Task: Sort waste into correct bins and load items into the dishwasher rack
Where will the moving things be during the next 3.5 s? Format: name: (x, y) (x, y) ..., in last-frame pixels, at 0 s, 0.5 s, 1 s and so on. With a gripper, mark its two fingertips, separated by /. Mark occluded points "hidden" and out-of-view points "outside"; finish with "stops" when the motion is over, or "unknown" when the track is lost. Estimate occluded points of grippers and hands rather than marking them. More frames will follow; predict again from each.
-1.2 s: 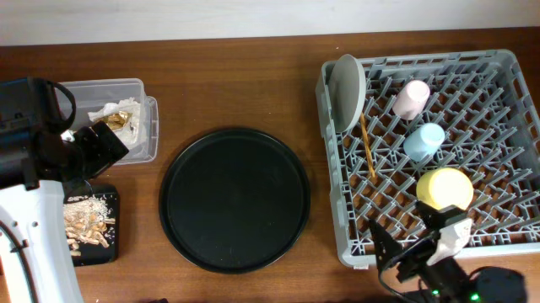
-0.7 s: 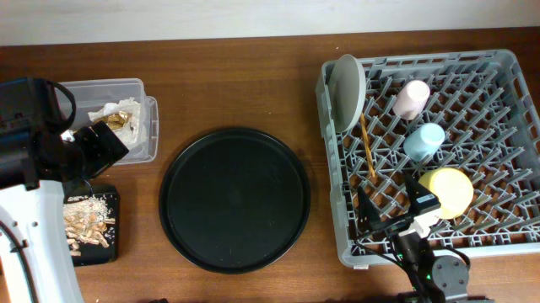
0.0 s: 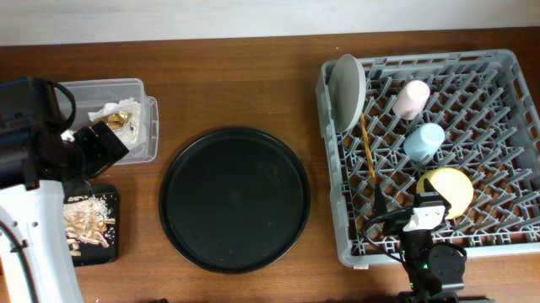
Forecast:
robot's left gripper: (73, 184)/(116, 149) (73, 184)/(116, 149) (72, 195)/(117, 160) (123, 195)/(168, 182) (139, 211)/(181, 203) (135, 195)/(178, 189) (125, 197)/(170, 189) (123, 196)/(170, 190)

